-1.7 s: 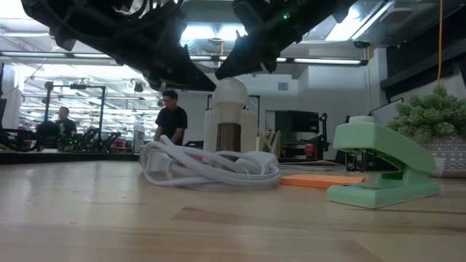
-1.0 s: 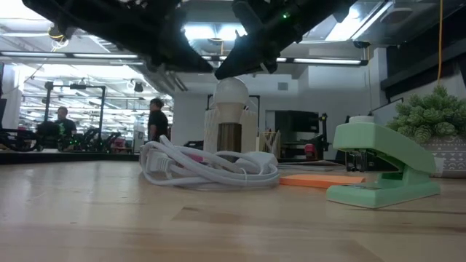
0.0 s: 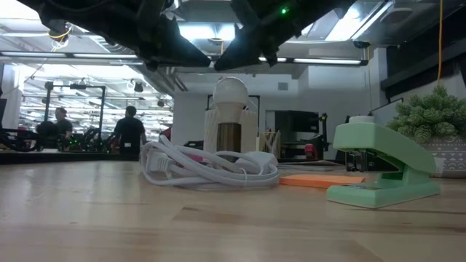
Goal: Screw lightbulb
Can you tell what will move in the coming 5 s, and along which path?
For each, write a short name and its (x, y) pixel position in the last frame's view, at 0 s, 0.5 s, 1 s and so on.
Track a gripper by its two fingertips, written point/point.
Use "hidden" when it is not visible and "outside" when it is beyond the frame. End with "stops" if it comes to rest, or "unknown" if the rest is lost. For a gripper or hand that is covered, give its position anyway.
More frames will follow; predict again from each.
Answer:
white light bulb: (231, 100) (231, 100) (230, 100) (230, 100) (228, 100) (223, 99) stops
robot's left gripper: (209, 62)/(209, 62) (212, 78)/(212, 78) (216, 83)/(216, 83) (217, 86)/(217, 86) (215, 88)/(215, 88) (211, 91)/(211, 91) (210, 88)/(210, 88) (203, 69)/(203, 69) (208, 88)/(208, 88) (207, 94)/(207, 94) (204, 97)/(204, 97)
robot's right gripper: (217, 67)/(217, 67) (250, 72)/(250, 72) (243, 79)/(243, 79) (239, 91)/(239, 91) (239, 91)/(240, 91) (235, 88)/(235, 89) (236, 82)/(236, 82) (243, 79)/(243, 79) (239, 85)/(239, 85) (234, 87)/(235, 87) (230, 85)/(230, 85)

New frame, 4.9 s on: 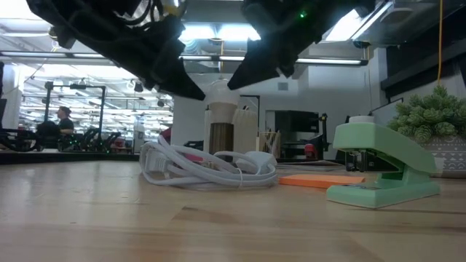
white light bulb: (222, 100) (223, 100) (223, 100) (219, 102) (214, 103) (213, 103) (213, 103) (211, 103) stops
brass lamp base: (221, 149) (221, 149) (221, 149) (218, 149) (213, 149) (212, 149) stops
robot's left gripper: (204, 97)/(204, 97) (201, 80)/(201, 80) (202, 65)/(202, 65) (209, 90)/(209, 90) (206, 97)/(206, 97) (204, 93)/(204, 93) (205, 95)/(205, 95) (203, 101)/(203, 101) (195, 112)/(195, 112) (192, 112)/(192, 112) (193, 91)/(193, 91)
robot's right gripper: (231, 85)/(231, 85) (236, 65)/(236, 65) (242, 73)/(242, 73) (233, 83)/(233, 83) (226, 88)/(226, 89) (236, 84)/(236, 84) (224, 87)/(224, 87) (221, 90)/(221, 90) (218, 86)/(218, 86) (219, 78)/(219, 78) (229, 89)/(229, 89)

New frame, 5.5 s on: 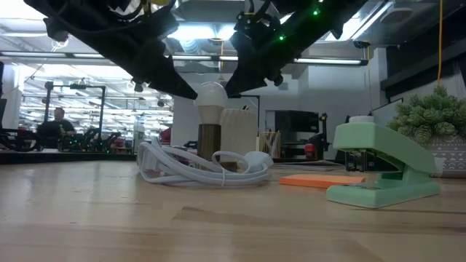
white light bulb: (210, 103) (209, 102) (208, 101) (208, 101) (208, 101) (208, 102) (205, 102) (201, 101) (198, 101) (202, 101) (204, 101)
brass lamp base: (209, 149) (207, 149) (206, 149) (206, 149) (206, 149) (207, 149) (205, 149) (201, 149) (198, 149) (202, 149) (204, 149)
coiled white power cord: (203, 163) (201, 163) (199, 163) (199, 163) (199, 163) (199, 163) (199, 163) (198, 163) (197, 163) (194, 163) (193, 163)
robot's left gripper: (197, 96)/(197, 96) (194, 99)/(194, 99) (191, 101)/(191, 101) (188, 73)/(188, 73) (188, 84)/(188, 84) (195, 93)/(195, 93) (194, 95)/(194, 95) (190, 99)/(190, 99) (181, 105)/(181, 105) (182, 90)/(182, 90) (180, 71)/(180, 71)
robot's right gripper: (223, 92)/(223, 92) (224, 91)/(224, 91) (222, 88)/(222, 88) (218, 70)/(218, 70) (223, 80)/(223, 80) (220, 83)/(220, 83) (210, 88)/(210, 88) (211, 90)/(211, 90) (207, 91)/(207, 91) (208, 78)/(208, 78) (224, 66)/(224, 66)

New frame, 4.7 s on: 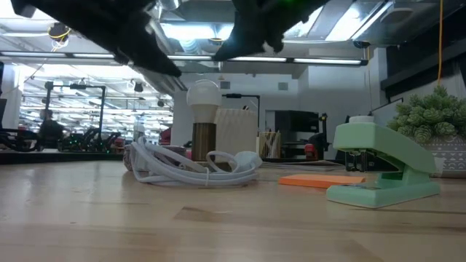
white light bulb: (204, 101) (204, 101) (202, 100) (197, 99) (191, 97) (192, 97) (191, 97) stops
brass lamp base: (204, 149) (204, 149) (203, 149) (197, 149) (190, 148) (191, 148) (190, 148) stops
coiled white power cord: (193, 163) (193, 163) (192, 163) (147, 162) (101, 162) (101, 162) (103, 161) (111, 159) (116, 158) stops
robot's left gripper: (181, 74)/(181, 74) (181, 81)/(181, 81) (185, 95)/(185, 95) (188, 94)/(188, 94) (187, 75)/(187, 75) (171, 74)/(171, 74) (179, 88)/(179, 88) (178, 92)/(178, 92) (179, 89)/(179, 89) (177, 65)/(177, 65) (180, 84)/(180, 84)
robot's right gripper: (217, 59)/(218, 59) (218, 87)/(218, 87) (216, 88)/(216, 88) (209, 79)/(209, 79) (217, 79)/(217, 79) (212, 87)/(212, 87) (207, 86)/(207, 86) (202, 79)/(202, 79) (204, 79)/(204, 79) (198, 56)/(199, 56) (198, 78)/(198, 78)

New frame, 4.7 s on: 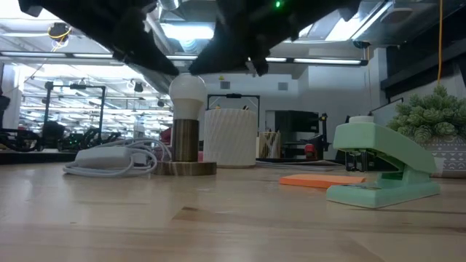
coiled white power cord: (116, 158) (115, 158) (114, 158) (110, 158) (106, 158) (101, 158) (97, 158) (92, 158) stops
robot's left gripper: (178, 72)/(178, 72) (179, 86)/(179, 86) (176, 86)/(176, 86) (172, 87)/(172, 87) (174, 64)/(174, 64) (180, 86)/(180, 86) (177, 88)/(178, 88) (179, 77)/(179, 77) (183, 64)/(183, 64) (178, 82)/(178, 82) (172, 86)/(172, 86)
robot's right gripper: (193, 68)/(193, 69) (200, 81)/(200, 82) (204, 85)/(204, 85) (212, 88)/(213, 88) (200, 56)/(200, 56) (201, 80)/(201, 80) (207, 88)/(207, 88) (209, 88)/(209, 88) (202, 41)/(203, 41) (198, 82)/(198, 82) (198, 88)/(198, 88)

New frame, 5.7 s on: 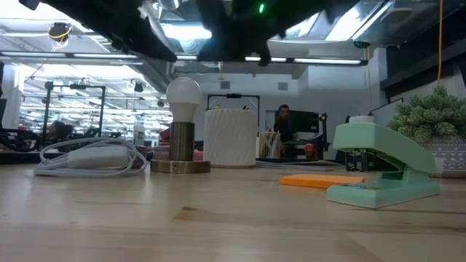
robot's left gripper: (177, 60)/(177, 60) (176, 83)/(176, 83) (176, 94)/(176, 94) (168, 99)/(168, 99) (168, 71)/(168, 71) (171, 73)/(171, 73) (176, 91)/(176, 91) (172, 94)/(172, 94) (177, 70)/(177, 70) (176, 60)/(177, 60) (179, 91)/(179, 91)
robot's right gripper: (200, 61)/(201, 61) (192, 75)/(193, 75) (196, 89)/(196, 89) (207, 94)/(207, 94) (205, 81)/(205, 81) (191, 78)/(192, 79) (194, 92)/(194, 92) (209, 97)/(209, 97) (204, 88)/(204, 88) (193, 56)/(194, 57) (195, 85)/(196, 85)

